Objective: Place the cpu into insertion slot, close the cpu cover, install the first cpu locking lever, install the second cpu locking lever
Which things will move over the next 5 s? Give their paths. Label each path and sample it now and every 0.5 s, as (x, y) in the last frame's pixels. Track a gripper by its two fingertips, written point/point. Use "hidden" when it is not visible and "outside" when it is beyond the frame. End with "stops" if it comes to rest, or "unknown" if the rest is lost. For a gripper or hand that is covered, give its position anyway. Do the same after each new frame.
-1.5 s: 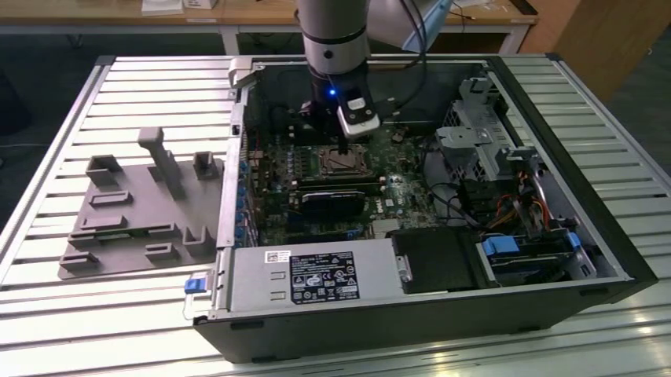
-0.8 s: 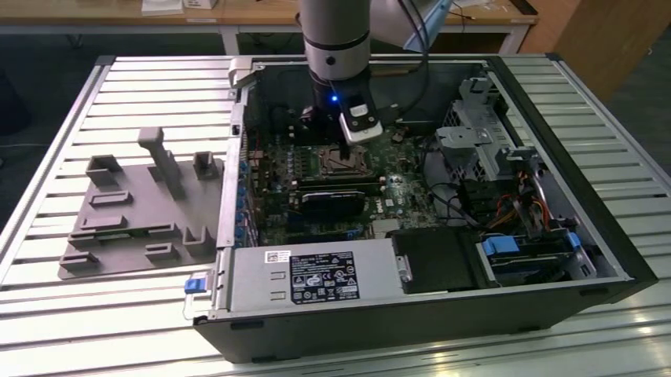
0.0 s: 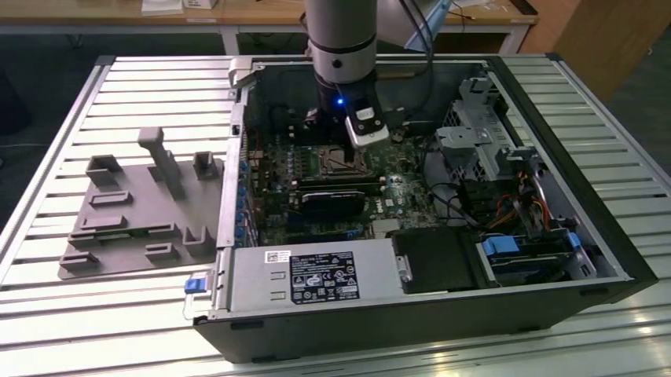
gripper: (350, 161)/(350, 161) (351, 164)/(351, 164) (352, 167)/(352, 167) (351, 168)/(351, 168) (347, 169)/(347, 169) (345, 171)/(345, 171) (345, 171)/(345, 171) (342, 172)/(342, 172) (340, 173)/(340, 173) stops

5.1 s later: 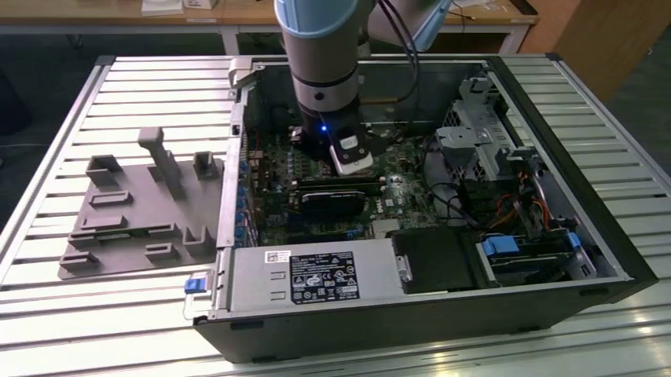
gripper: (337, 175)/(337, 175) (336, 176)/(336, 176) (335, 177)/(334, 177) (334, 178)/(333, 178) (333, 178)/(333, 178) (332, 176)/(332, 176) (332, 178)/(332, 178) (331, 177)/(331, 177) (327, 177)/(327, 177) (323, 178)/(323, 178) (321, 179)/(321, 179)

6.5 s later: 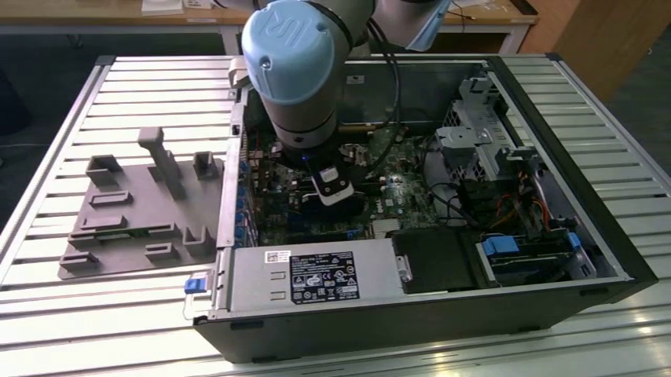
gripper: (319, 177)/(319, 177) (319, 177)/(319, 177) (319, 178)/(319, 178) (319, 177)/(319, 177) (319, 175)/(319, 175) (319, 171)/(319, 171) (320, 168)/(319, 168) (322, 168)/(322, 168) (331, 168)/(331, 168) (339, 167)/(339, 167) (341, 165)/(341, 165)

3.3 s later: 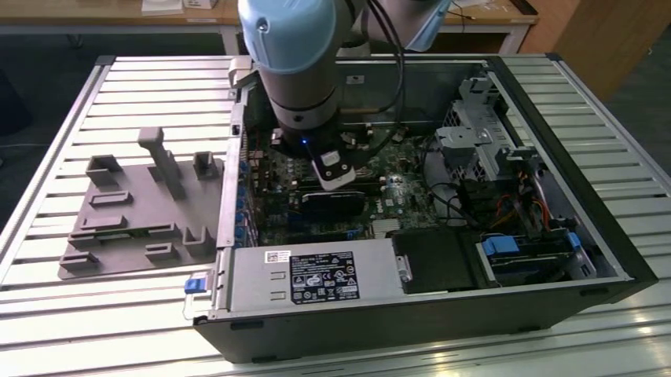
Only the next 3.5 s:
gripper: (320, 168)/(320, 168) (327, 168)/(327, 168) (336, 167)/(336, 167) (341, 166)/(340, 166) (342, 163)/(342, 163) stops

